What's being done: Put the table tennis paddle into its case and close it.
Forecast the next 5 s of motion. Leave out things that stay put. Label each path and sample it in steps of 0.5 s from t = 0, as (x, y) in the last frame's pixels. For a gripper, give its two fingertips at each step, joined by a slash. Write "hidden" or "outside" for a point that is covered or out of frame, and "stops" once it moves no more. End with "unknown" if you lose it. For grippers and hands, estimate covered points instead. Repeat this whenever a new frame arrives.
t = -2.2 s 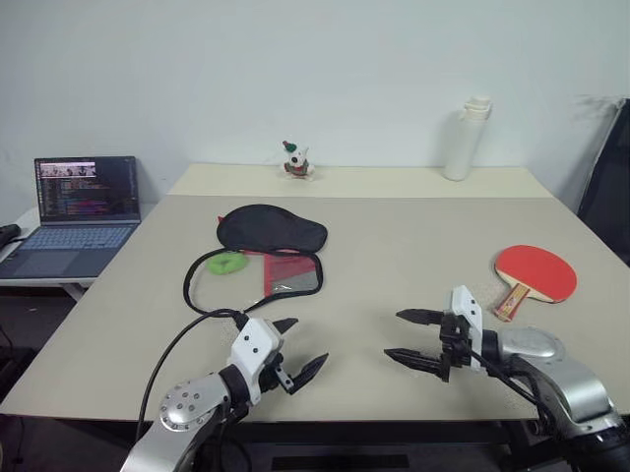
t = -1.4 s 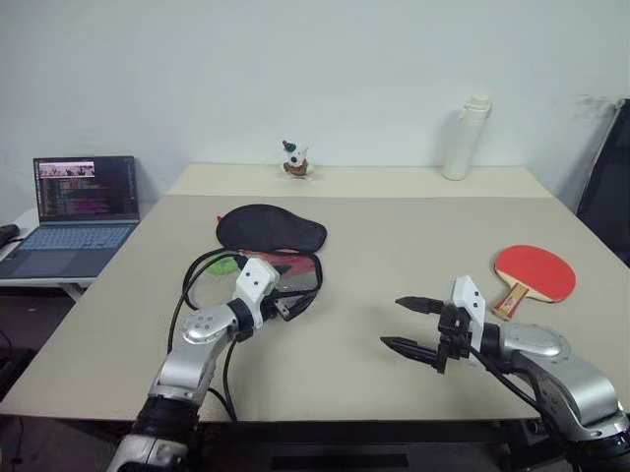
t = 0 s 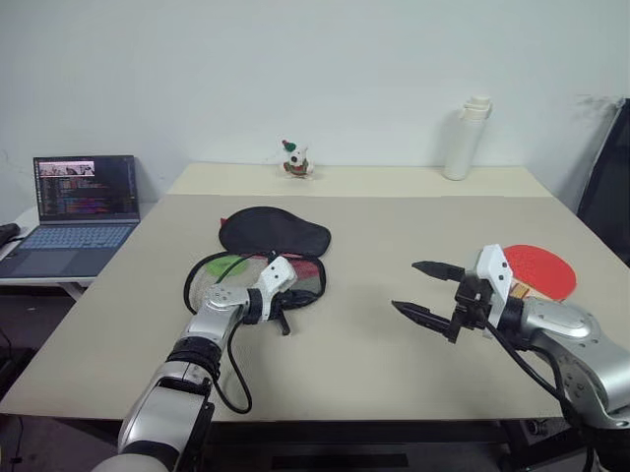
red table tennis paddle: (533, 277) (523, 275) (512, 272) stops
black and red paddle case: (262, 259) (287, 274) (302, 286) (301, 284) (301, 282) (302, 281) (296, 280) (296, 274) (335, 267) (371, 262) (369, 261)
green ring zipper pull: (226, 265) (244, 268) (256, 269) (254, 268) (253, 267) (253, 267) (252, 267) (256, 265) (296, 254) (334, 244) (334, 244)
left gripper: (313, 293)/(319, 297) (312, 324)/(314, 328) (300, 351)/(300, 356) (294, 333)/(291, 355) (273, 311)/(281, 336) (263, 292)/(278, 312) (263, 286)/(279, 306) (273, 284)/(288, 305) (291, 279)/(306, 302) (306, 277)/(319, 301) (306, 283)/(318, 306)
right gripper: (411, 265)/(391, 301) (419, 266)/(398, 303) (424, 271)/(403, 308) (412, 265)/(392, 298) (395, 254)/(375, 275) (371, 259)/(352, 272) (356, 264)/(345, 272) (361, 262)/(357, 266) (399, 265)/(395, 270) (434, 269)/(430, 274) (447, 255)/(436, 265)

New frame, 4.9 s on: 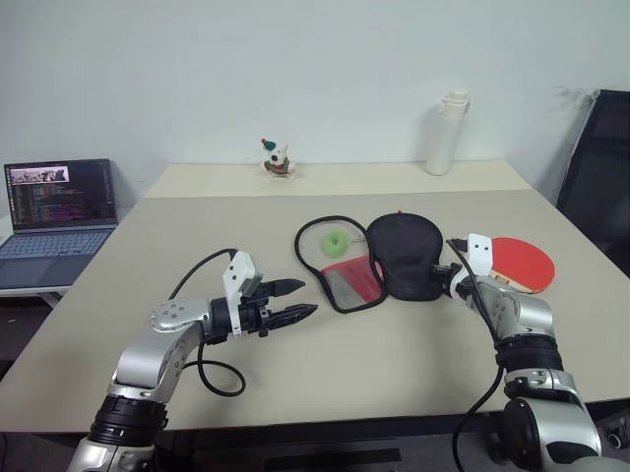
red table tennis paddle: (514, 269) (513, 269) (509, 268) (505, 266) (496, 263) (503, 273) (497, 280) (490, 277) (493, 243) (443, 220) (405, 224)
left gripper: (306, 283)/(318, 306) (309, 279)/(321, 304) (321, 272)/(332, 299) (319, 273)/(330, 298) (318, 274)/(329, 299) (319, 275)/(330, 301) (324, 277)/(333, 305) (329, 278)/(338, 307) stops
right gripper: (435, 266)/(431, 271) (487, 233)/(457, 253) (500, 280)/(480, 289) (489, 280)/(473, 286) (502, 284)/(489, 288) (520, 299)/(508, 304) (511, 305)/(501, 311) (502, 299)/(492, 304) (504, 267)/(494, 272) (453, 244)/(444, 248) (415, 247)/(405, 251)

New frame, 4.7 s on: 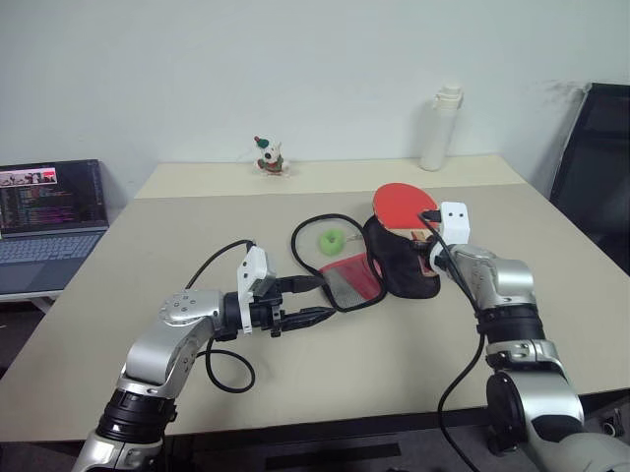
red table tennis paddle: (408, 218) (404, 227) (401, 236) (399, 241) (398, 244) (398, 246) (401, 246) stops
left gripper: (326, 281)/(337, 310) (326, 282)/(337, 310) (326, 282)/(337, 310) (326, 282)/(337, 310) (326, 283)/(336, 311) (320, 281)/(331, 308) (301, 280)/(307, 292) (309, 275)/(311, 278) (355, 240)/(357, 244) (346, 239)/(348, 242) (326, 264)/(328, 267)
right gripper: (418, 242)/(408, 246) (412, 251)/(402, 255) (406, 259)/(396, 264) (407, 265)/(396, 269) (413, 266)/(401, 271) (407, 254)/(385, 261) (419, 241)/(390, 255) (435, 236)/(406, 254) (464, 246)/(433, 261) (471, 260)/(439, 277) (459, 265)/(430, 283)

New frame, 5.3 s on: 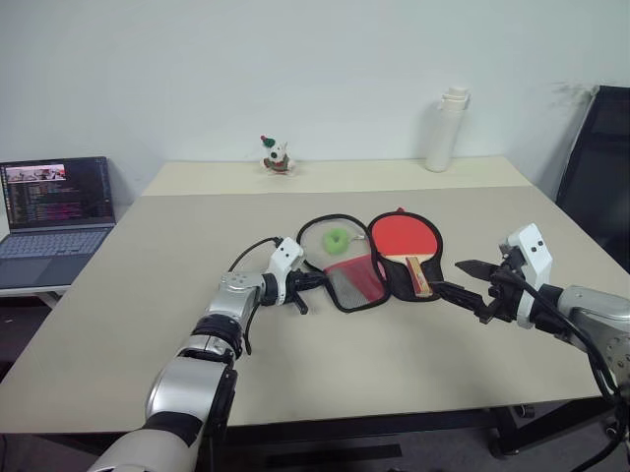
black and red paddle case: (369, 260) (369, 260) (369, 260) (369, 260) (369, 260) (369, 260) (384, 252) (400, 246) (403, 253) stops
left gripper: (327, 276)/(329, 280) (342, 270)/(342, 274) (348, 259)/(350, 263) (328, 272)/(329, 276) (329, 279)/(330, 283) (313, 281)/(315, 284) (351, 262)/(353, 265) (384, 241)/(385, 245) (369, 241)/(370, 245) (327, 252)/(329, 255) (321, 247)/(323, 251)
right gripper: (455, 264)/(427, 282) (456, 265)/(429, 284) (459, 268)/(431, 287) (458, 268)/(430, 287) (459, 269)/(430, 288) (458, 272)/(430, 291) (458, 272)/(431, 291) (461, 270)/(433, 289) (468, 256)/(437, 274) (446, 235)/(420, 255) (430, 249)/(408, 259)

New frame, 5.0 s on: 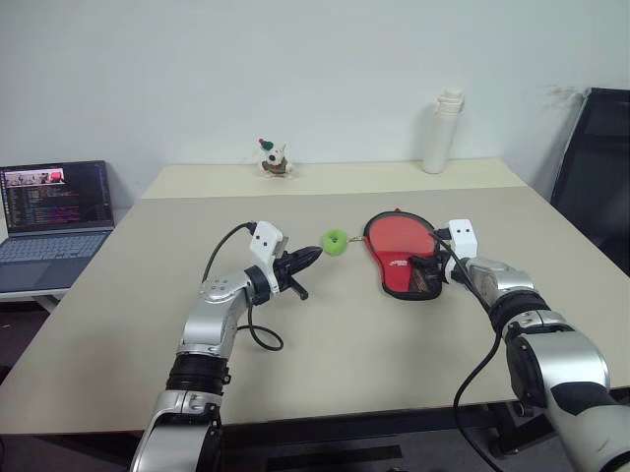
red table tennis paddle: (406, 247) (400, 246) (391, 245) (375, 250) (351, 271) (337, 312) (337, 324) (341, 324) (344, 324) stops
black and red paddle case: (403, 253) (401, 252) (392, 251) (376, 257) (352, 280) (337, 327) (337, 341) (342, 343) (347, 343) stops
green ring zipper pull: (335, 241) (330, 242) (323, 244) (314, 245) (303, 250) (295, 268) (292, 278) (296, 279) (300, 279) stops
left gripper: (321, 247)/(323, 251) (320, 246)/(321, 250) (317, 251)/(319, 255) (304, 277)/(306, 280) (289, 316)/(290, 320) (287, 332)/(288, 336) (287, 338)/(288, 342) (291, 336)/(292, 340) (289, 322)/(290, 326) (279, 287)/(286, 295) (287, 261)/(304, 278)
right gripper: (430, 249)/(408, 259) (425, 261)/(411, 262) (409, 263)/(402, 264) (392, 271)/(386, 272) (365, 296)/(359, 298) (353, 345)/(347, 347) (354, 359)/(348, 361) (373, 352)/(355, 357) (387, 324)/(354, 337) (352, 292)/(326, 313) (335, 298)/(310, 323)

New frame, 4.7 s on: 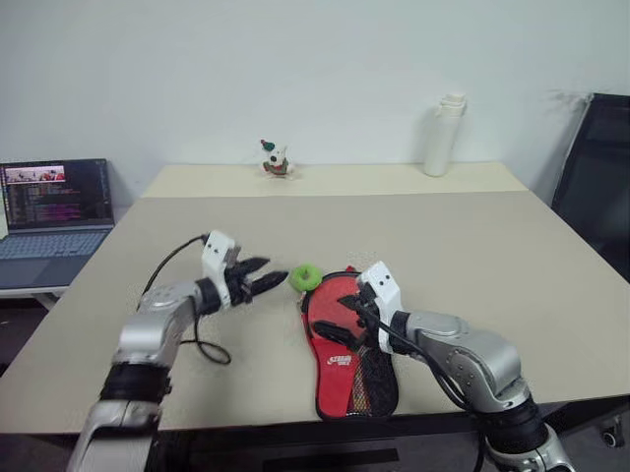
green ring zipper pull: (305, 278) (304, 278) (306, 278) (297, 265) hidden (375, 243) (394, 249) hidden (405, 293) stops
left gripper: (271, 259)/(288, 272) (297, 263)/(315, 282) (312, 273)/(320, 281) (303, 261)/(308, 265) (315, 247)/(318, 251) (359, 248)/(362, 252) (399, 259)/(402, 263) (418, 266)/(424, 275) (421, 243)/(437, 262) (370, 214)/(387, 239) (362, 257)/(374, 285)
right gripper: (337, 299)/(312, 324) (334, 297)/(308, 322) (336, 297)/(309, 321) (335, 302)/(310, 323) (339, 310)/(313, 331) (348, 320)/(320, 342) (353, 324)/(325, 347) (354, 324)/(327, 346) (346, 317)/(320, 341) (365, 305)/(338, 328) (399, 288)/(378, 318)

